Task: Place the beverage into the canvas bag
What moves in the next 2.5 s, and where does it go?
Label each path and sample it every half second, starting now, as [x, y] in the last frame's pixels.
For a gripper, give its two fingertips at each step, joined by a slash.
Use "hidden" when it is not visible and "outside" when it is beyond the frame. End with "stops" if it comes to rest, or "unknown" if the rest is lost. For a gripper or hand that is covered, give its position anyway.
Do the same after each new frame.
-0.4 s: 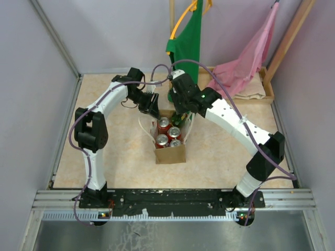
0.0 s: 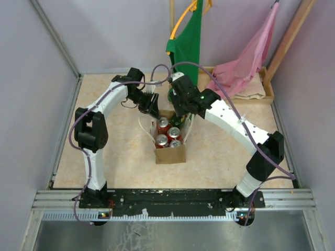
robot's left gripper: [156, 117]/[160, 118] [156, 118]/[160, 118] [156, 117]/[160, 118] [156, 117]/[160, 118] [156, 117]/[160, 118] [153, 102]/[162, 106]
robot's right gripper: [178, 110]/[182, 107] [175, 114]/[180, 112] [173, 117]/[177, 114] [171, 115]/[175, 113] [168, 122]/[183, 115] [164, 100]/[184, 95]

